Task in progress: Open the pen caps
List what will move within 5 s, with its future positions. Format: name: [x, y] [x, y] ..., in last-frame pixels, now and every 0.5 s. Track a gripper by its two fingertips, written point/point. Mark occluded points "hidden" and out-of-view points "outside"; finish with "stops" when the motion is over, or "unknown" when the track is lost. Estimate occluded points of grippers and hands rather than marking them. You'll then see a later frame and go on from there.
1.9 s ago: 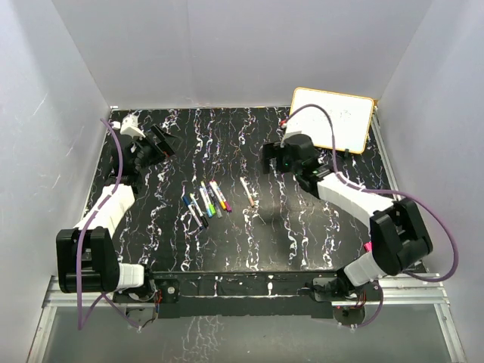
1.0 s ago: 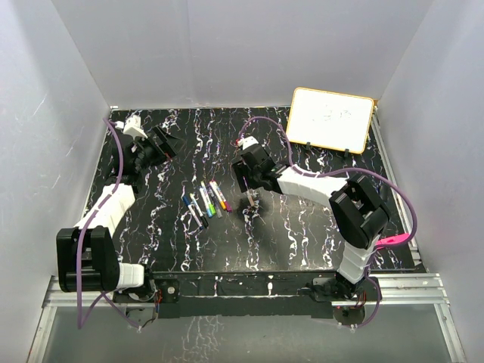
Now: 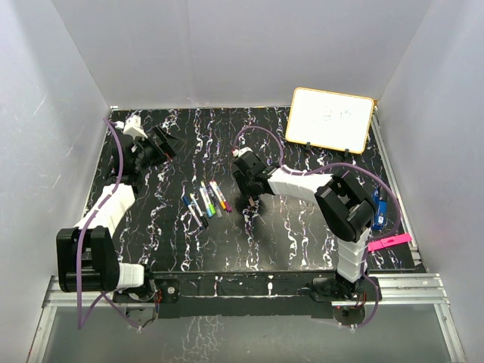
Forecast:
brown pen cap: [251, 201] [251, 201] [251, 200] hidden hidden hidden hidden hidden [244, 178] hidden hidden
robot's left gripper: [168, 150]/[185, 141] [168, 150]/[185, 141] [171, 149]/[187, 140] [205, 159]/[217, 149] [224, 164]/[235, 155] [231, 162]/[241, 157] [234, 161]/[239, 158] [236, 160]/[238, 159] [237, 157]/[238, 156] stops
robot's right gripper: [246, 195]/[256, 190] [246, 196]/[252, 193] [247, 194]/[249, 193] [242, 175]/[244, 174] [238, 175]/[240, 174] [237, 176]/[239, 175] [237, 174]/[239, 173] [231, 176]/[244, 169] [231, 174]/[248, 164] [236, 179]/[245, 173] [239, 177]/[242, 176]

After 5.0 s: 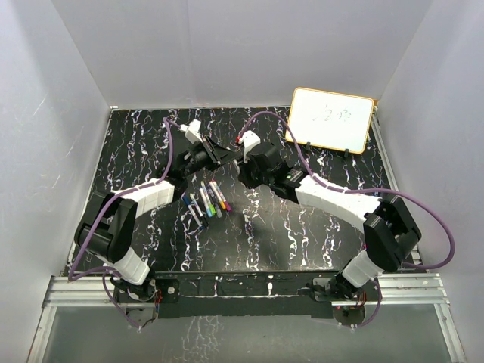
white pen body with brown tip: [238, 165] [228, 157] [228, 155] [245, 164] [253, 171] [254, 170] [252, 169] [253, 164] [260, 154] hidden hidden
robot's left gripper: [237, 154]/[238, 154] [224, 143]/[225, 142] [222, 141]/[223, 139] [243, 155]/[244, 153] [253, 162]/[254, 160] [253, 163]/[256, 159] [252, 165]/[257, 157] [243, 163]/[254, 153] [238, 157]/[250, 147] [231, 149]/[243, 140] [226, 153]/[240, 143]
robot's right gripper: [240, 177]/[242, 176] [249, 190]/[252, 189] [257, 185]/[260, 184] [271, 179]/[274, 178] [275, 182]/[278, 181] [273, 188]/[276, 187] [273, 190]/[276, 190] [273, 192]/[276, 191] [275, 188]/[278, 188] [272, 187]/[282, 185] [266, 169]/[283, 166]

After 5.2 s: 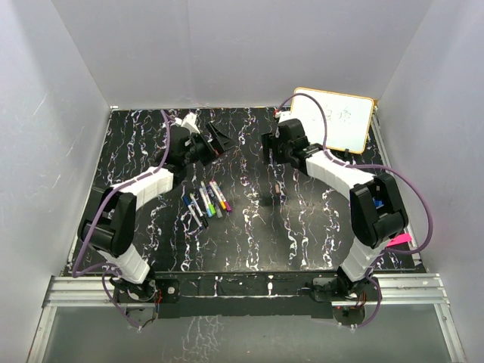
robot's left gripper: [222, 152]/[237, 142] [217, 159]/[229, 148] [211, 157]/[222, 145] [208, 156]/[220, 146] [206, 159]/[219, 149] stops
robot's right gripper: [264, 157]/[283, 154] [259, 152]/[278, 149] [258, 153]/[277, 149] [257, 142]/[276, 138] [256, 140]/[276, 137] [257, 137]/[277, 135] [257, 140]/[276, 139] [257, 140]/[276, 139] [263, 142]/[274, 141] [268, 143]/[273, 142] [268, 150]/[271, 150]

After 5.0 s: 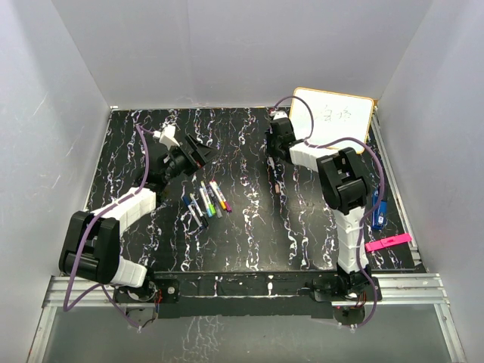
white pen body with magenta tip: [220, 193] [220, 193] [220, 193] [220, 193] [220, 193] [220, 193] [220, 193] [220, 193] [220, 194] [221, 187] [222, 164]
magenta pen cap: [228, 206] [228, 206] [228, 206] [228, 206] [228, 206] [228, 206] [228, 206] [228, 207] [230, 207] [232, 200] [234, 181]
robot's left gripper: [206, 161]/[219, 151] [206, 162]/[219, 152] [206, 162]/[219, 152] [205, 159]/[218, 150] [185, 163]/[200, 151] [178, 165]/[195, 152] [179, 165]/[195, 153] [176, 166]/[193, 153] [175, 166]/[191, 153] [176, 167]/[192, 155] [198, 168]/[208, 158]
robot's right gripper: [268, 151]/[271, 151] [264, 155]/[267, 154] [259, 156]/[266, 153] [255, 147]/[266, 142] [223, 181]/[232, 175] [226, 202]/[235, 195] [225, 203]/[234, 197] [222, 199]/[229, 193] [222, 201]/[228, 196] [226, 197]/[229, 195] [228, 173]/[231, 172]

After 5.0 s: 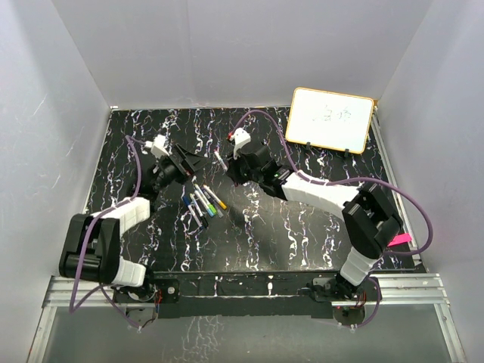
white pen body with magenta tip: [222, 163] [222, 167] [222, 168] [221, 167] [221, 167] [220, 167] [220, 165] [207, 153] [208, 150] [217, 155] [225, 161]
robot's left gripper: [201, 168]/[211, 159] [220, 168]/[228, 161] [226, 165]/[227, 164] [225, 164]/[226, 164] [224, 163]/[225, 163] [223, 163]/[224, 162] [222, 158]/[223, 157] [208, 143]/[209, 142] [205, 138]/[206, 137] [217, 143]/[218, 142] [226, 153]/[227, 151]
robot's right gripper: [228, 172]/[230, 171] [224, 175]/[226, 173] [223, 176]/[225, 175] [219, 180]/[231, 173] [223, 182]/[228, 179] [224, 186]/[227, 184] [224, 183]/[227, 181] [236, 191]/[239, 189] [245, 187]/[249, 185] [262, 191]/[265, 190] [267, 194]/[271, 193]

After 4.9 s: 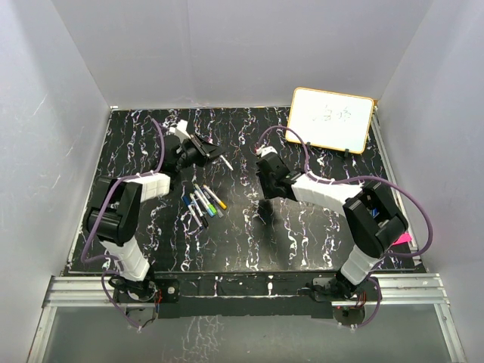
white pen body with magenta tip: [225, 160] [230, 162] [235, 163] [242, 167] [250, 173] [257, 169] [269, 160] stops
robot's left gripper: [225, 150]/[226, 149] [232, 158]/[233, 157] [235, 157]/[236, 156] [246, 159]/[247, 158] [251, 165]/[252, 164] [249, 170]/[252, 168] [249, 171]/[251, 167] [230, 142]/[242, 132] [185, 159]/[200, 146] [174, 171]/[189, 156] [171, 172]/[187, 157]
robot's right gripper: [266, 192]/[270, 191] [268, 196]/[272, 195] [267, 196]/[273, 195] [272, 178]/[280, 177] [275, 175]/[283, 174] [275, 175]/[283, 174] [275, 176]/[283, 174] [259, 187]/[270, 183] [224, 198]/[234, 192] [219, 201]/[227, 194] [218, 202]/[225, 196]

